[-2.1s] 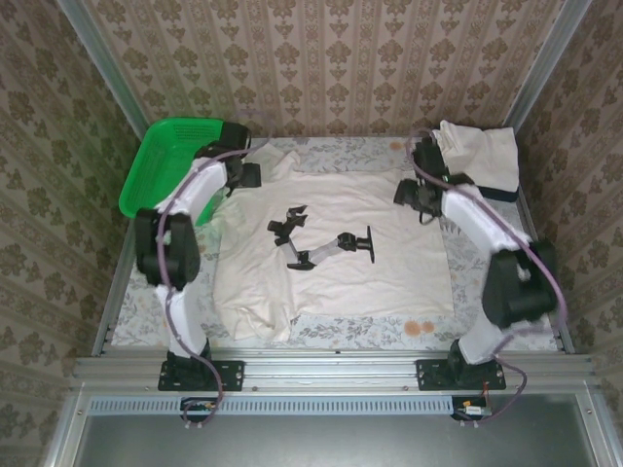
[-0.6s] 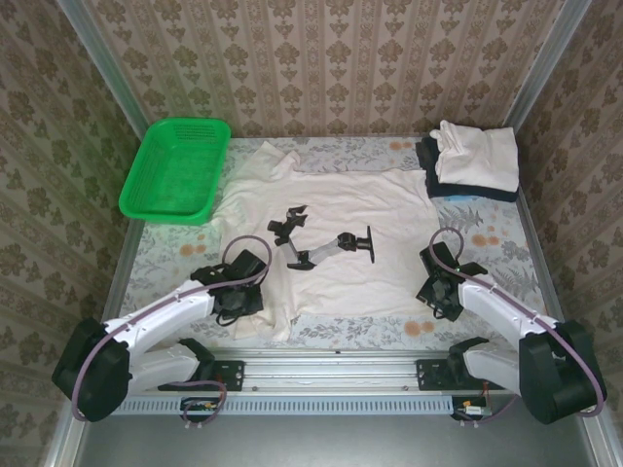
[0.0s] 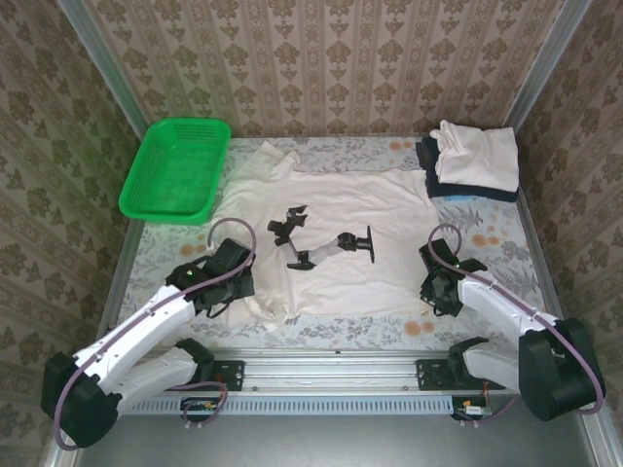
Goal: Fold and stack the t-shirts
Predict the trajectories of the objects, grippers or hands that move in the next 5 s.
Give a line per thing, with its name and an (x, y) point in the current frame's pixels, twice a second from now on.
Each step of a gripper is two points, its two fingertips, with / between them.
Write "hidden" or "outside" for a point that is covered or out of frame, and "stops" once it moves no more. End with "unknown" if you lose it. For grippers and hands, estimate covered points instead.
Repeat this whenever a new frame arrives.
white t-shirt with robot arm print: (326, 243) (326, 233) (325, 223) (325, 222) (325, 221) (325, 221) (326, 223) (328, 226) stops
robot's left gripper: (240, 283)/(241, 283) (241, 235)/(241, 235) (245, 207)/(245, 207) (242, 205)/(242, 205) (233, 205)/(233, 205) (235, 200)/(235, 200) (234, 200)/(235, 200) (234, 200)/(235, 200) (236, 201)/(237, 201) (235, 206)/(235, 206) (226, 201)/(227, 201)
robot's right gripper: (432, 298)/(440, 303) (432, 263)/(433, 263) (429, 237)/(430, 238) (425, 230)/(443, 236) (424, 253)/(441, 258) (438, 257)/(443, 258) (447, 263)/(448, 263) (450, 278)/(454, 280) (436, 257)/(448, 262) (438, 260)/(441, 261) (445, 257)/(446, 258)

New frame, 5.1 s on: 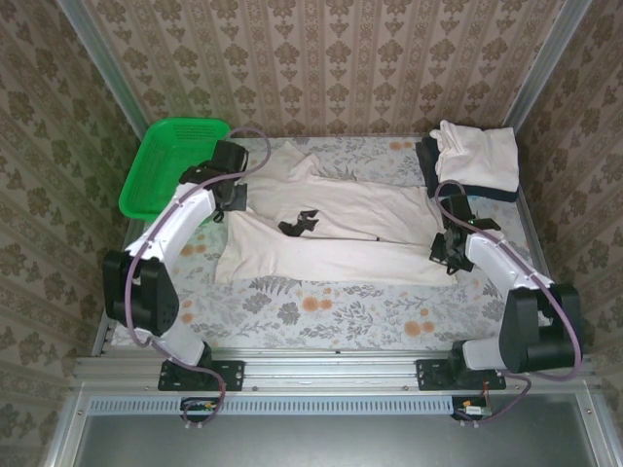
robot's left gripper: (227, 200)/(227, 200) (231, 206)/(231, 206) (235, 211)/(235, 211) (234, 211)/(234, 211) (231, 211)/(231, 211) (225, 211)/(225, 211) (209, 219)/(210, 219) (223, 234)/(224, 234) (240, 216)/(240, 216) (228, 205)/(250, 212) (202, 274)/(237, 268)
robot's right gripper: (446, 259)/(448, 260) (443, 266)/(453, 269) (438, 253)/(449, 256) (442, 249)/(449, 251) (438, 249)/(445, 251) (448, 246)/(448, 246) (460, 253)/(461, 254) (455, 269)/(456, 270) (456, 265)/(456, 265) (433, 248)/(440, 251) (402, 269)/(418, 272)

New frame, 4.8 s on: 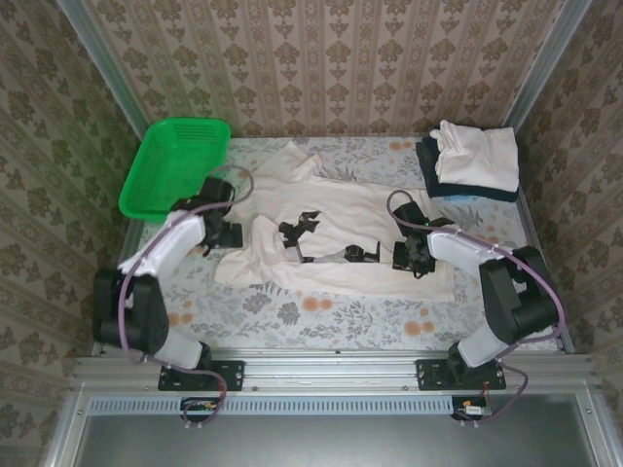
robot's left gripper: (196, 242)/(231, 241) (223, 279)/(229, 278) (209, 273)/(213, 272) (217, 247)/(238, 243) (276, 227)/(291, 230) (262, 226)/(263, 226) (263, 221)/(264, 221) (277, 204)/(292, 207) (234, 227)/(255, 225) (248, 248)/(254, 248) (241, 236)/(241, 236)
robot's right gripper: (401, 264)/(414, 266) (405, 267)/(422, 272) (410, 266)/(426, 271) (400, 253)/(419, 258) (392, 254)/(411, 259) (382, 254)/(401, 257) (350, 248)/(367, 249) (352, 249)/(369, 250) (345, 248)/(362, 249) (292, 244)/(307, 242) (296, 244)/(299, 244)

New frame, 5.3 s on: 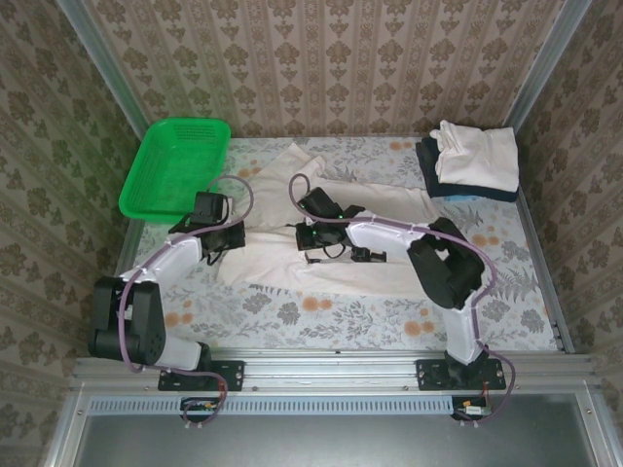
robot's left gripper: (238, 236)/(239, 235) (237, 250)/(246, 249) (236, 228)/(254, 226) (256, 225)/(256, 225) (246, 240)/(253, 239) (240, 241)/(252, 240) (247, 236)/(256, 235) (251, 220)/(251, 220) (244, 233)/(251, 232) (249, 162)/(279, 161) (272, 163)/(296, 162)
robot's right gripper: (300, 241)/(301, 240) (300, 248)/(311, 246) (304, 243)/(318, 240) (308, 244)/(321, 242) (308, 249)/(321, 247) (293, 238)/(305, 236) (294, 239)/(300, 239) (296, 233)/(297, 233) (299, 235)/(305, 234) (358, 194)/(373, 194) (384, 207)/(399, 208)

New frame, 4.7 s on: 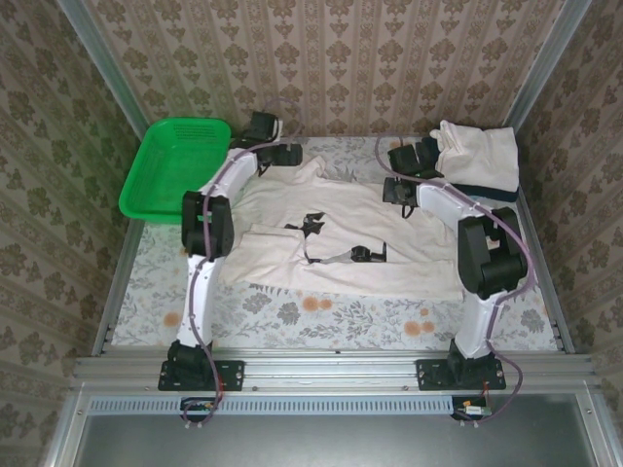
white t-shirt with robot arm print: (339, 235) (338, 236) (336, 239) (334, 241) (333, 242) (333, 242) (333, 231) (335, 232) (336, 237) (336, 255) (336, 241)
robot's left gripper: (267, 155)/(295, 156) (262, 179)/(284, 177) (240, 194)/(264, 191) (241, 172)/(266, 169) (244, 173)/(259, 171) (255, 172)/(255, 172) (246, 132)/(246, 132) (227, 189)/(227, 189) (222, 175)/(222, 175) (219, 248)/(219, 247) (220, 172)/(220, 172)
robot's right gripper: (390, 193)/(405, 194) (378, 218)/(393, 220) (364, 236)/(379, 237) (407, 197)/(422, 199) (411, 192)/(426, 195) (412, 198)/(419, 200) (429, 176)/(431, 177) (447, 211)/(448, 211) (452, 198)/(452, 199) (446, 235)/(446, 236) (454, 184)/(455, 184)

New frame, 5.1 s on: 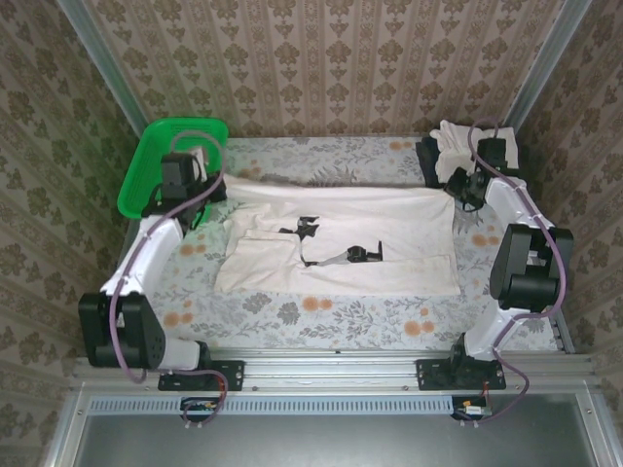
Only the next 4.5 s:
white t-shirt with robot arm print: (336, 238) (336, 256) stops
robot's left gripper: (219, 182)/(219, 182) (219, 251)/(220, 251) (225, 227)/(225, 227) (226, 250)/(226, 250) (227, 264)/(227, 264) (228, 264)/(228, 264) (227, 264)/(227, 264) (227, 261)/(227, 261) (221, 208)/(222, 208) (218, 262)/(218, 262)
robot's right gripper: (452, 191)/(453, 192) (448, 237)/(450, 238) (449, 213)/(451, 215) (449, 238)/(460, 244) (437, 236)/(449, 244) (433, 242)/(441, 248) (438, 241)/(444, 245) (439, 242)/(440, 242) (462, 214)/(462, 215) (458, 244)/(458, 244)

